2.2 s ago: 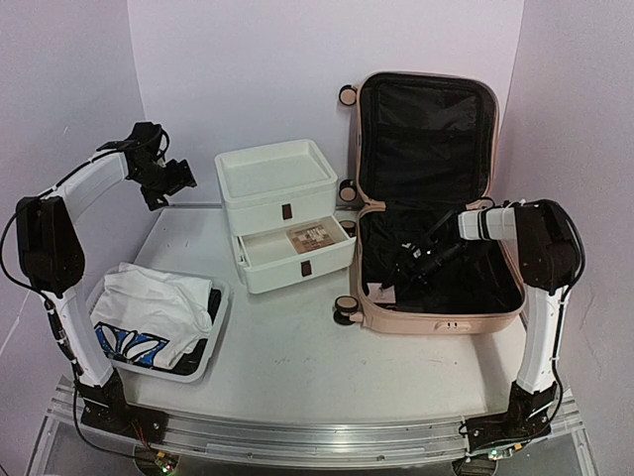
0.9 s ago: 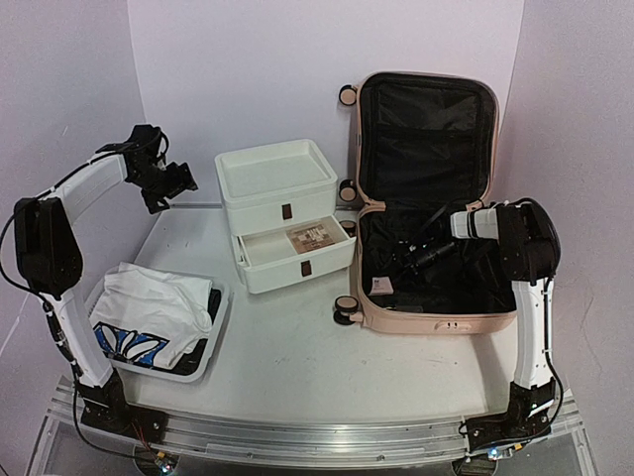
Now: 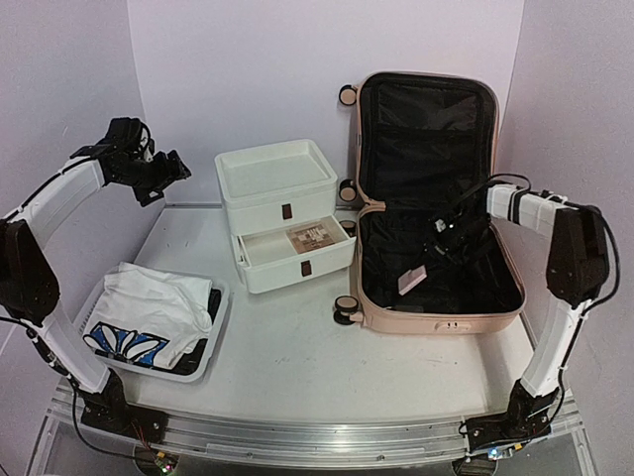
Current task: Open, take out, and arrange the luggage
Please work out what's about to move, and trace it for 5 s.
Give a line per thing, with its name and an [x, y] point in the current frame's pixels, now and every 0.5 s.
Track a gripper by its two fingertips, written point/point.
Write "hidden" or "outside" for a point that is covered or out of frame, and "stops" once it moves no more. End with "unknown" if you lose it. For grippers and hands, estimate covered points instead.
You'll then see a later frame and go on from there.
small pink box: [412, 280] [386, 251] [314, 226] [278, 243] [274, 249] [271, 254] [270, 254] [265, 248] [260, 243] stops
white middle drawer: [295, 254] [295, 254] [295, 254] [295, 254] [295, 254] [295, 254] [294, 253] [290, 248] [285, 243] stops
brown makeup palette: [311, 239] [311, 239] [311, 239] hidden hidden [311, 239] hidden hidden hidden hidden [297, 226]
robot's left gripper: [163, 193]/[189, 174] [186, 194]/[209, 180] [178, 192]/[200, 179] [184, 204]/[206, 192] [180, 210]/[203, 201] [178, 211]/[201, 202] [180, 216]/[202, 206] [179, 216]/[201, 206] [179, 216]/[200, 206] [181, 197]/[206, 184] [204, 166]/[230, 157]
robot's right gripper: [413, 269]/[416, 271] [395, 227]/[399, 229] [321, 211]/[324, 215] [288, 232]/[290, 236] [273, 236]/[281, 246] [266, 225]/[292, 239] [295, 263]/[331, 255] [292, 270]/[320, 263] [274, 262]/[305, 255] [275, 263]/[308, 256] [283, 260]/[317, 255]

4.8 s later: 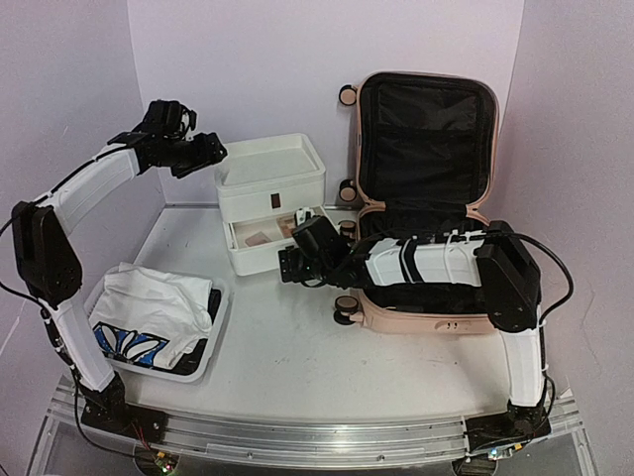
white middle drawer: [282, 240] [282, 240] [278, 236] [272, 227] [268, 219] [278, 223] stops
white bottom drawer: hidden hidden hidden [270, 249] [270, 249] [281, 254] [281, 254] [281, 254] [281, 252] [289, 261] [295, 267]
robot's left gripper: [199, 164]/[225, 154] [211, 177]/[230, 173] [215, 178]/[226, 175] [208, 176]/[217, 173] [213, 179]/[222, 177] [218, 187]/[241, 182] [188, 148]/[221, 143] [176, 176]/[210, 177] [164, 166]/[199, 166] [162, 168]/[196, 167] [163, 175]/[196, 174]
robot's right gripper: [282, 262]/[316, 257] [285, 257]/[314, 253] [271, 255]/[298, 250] [255, 246]/[284, 239] [247, 226]/[277, 220] [279, 256]/[312, 249] [284, 260]/[312, 256] [279, 264]/[300, 260] [285, 256]/[287, 256] [297, 270]/[298, 270] [303, 287]/[316, 284]

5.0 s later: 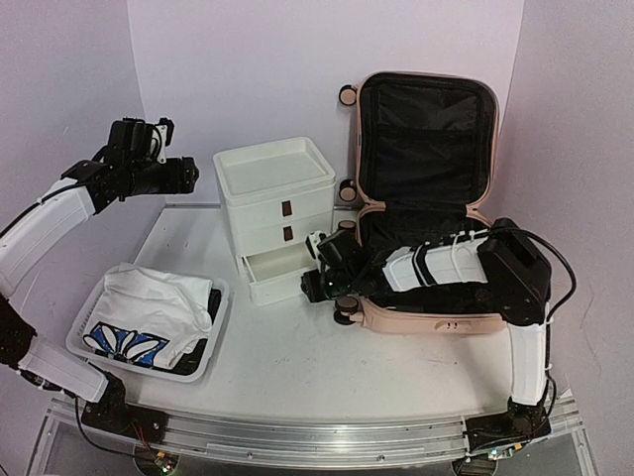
clear bottle with gold cap: [404, 308] [404, 308] [404, 308] [404, 308] [407, 301] [412, 292] [410, 282] [379, 262] [334, 253] [309, 257] [279, 263]
robot's left gripper: [163, 175]/[197, 174] [165, 187]/[201, 183] [172, 213]/[206, 201] [174, 218]/[206, 203] [178, 214]/[210, 202] [177, 215]/[210, 207] [178, 196]/[209, 186] [194, 184]/[225, 177] [208, 159]/[236, 151] [207, 173]/[233, 170] [213, 180]/[237, 180]
robot's right gripper: [303, 288]/[319, 284] [379, 247]/[410, 236] [427, 278]/[452, 271] [423, 291]/[438, 289] [398, 313]/[407, 302] [403, 320]/[406, 311] [417, 289]/[420, 278] [391, 276]/[391, 262] [333, 250]/[329, 236] [313, 261]/[309, 248] [304, 267]/[303, 233]

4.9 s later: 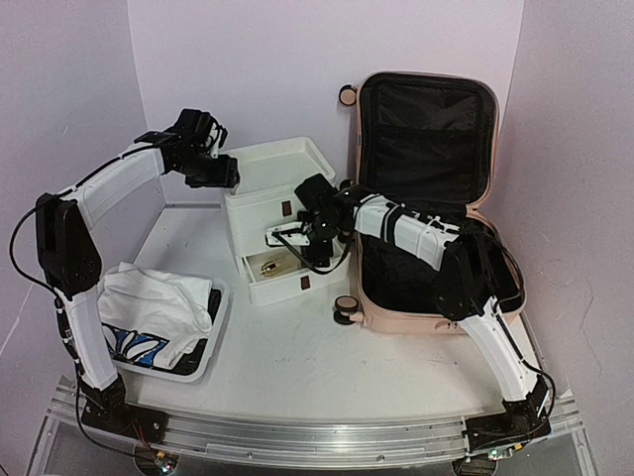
white drawer cabinet: [277, 207] [277, 207] [277, 207] [276, 206] [272, 205] [263, 205] [246, 208] [234, 210] [227, 211] stops
white middle drawer: [282, 224] [282, 224] [282, 224] [279, 224] [275, 224] [268, 225] [250, 229] [237, 234] [231, 236] stops
white bottom drawer: [295, 268] [295, 268] [295, 268] [284, 262] [277, 255] [271, 254] [254, 257] [241, 261] [235, 263] stops
clear bottle with gold cap: [280, 264] [269, 256] [268, 256] [265, 255] hidden hidden hidden hidden hidden hidden hidden
robot's left gripper: [214, 180]/[238, 180] [214, 183]/[234, 182] [218, 184]/[233, 183] [218, 183]/[229, 182] [216, 182]/[226, 181] [209, 183]/[219, 181] [186, 187]/[195, 186] [159, 193]/[174, 193] [140, 161]/[177, 153] [173, 164]/[206, 169] [67, 124]/[101, 119]
robot's right gripper: [305, 267]/[303, 234] [290, 279]/[319, 253] [294, 289]/[330, 275] [275, 274]/[310, 263] [265, 258]/[298, 249] [256, 260]/[288, 251] [250, 268]/[281, 258] [281, 266]/[314, 251] [406, 250]/[445, 240] [506, 253]/[547, 252] [534, 237]/[572, 235]

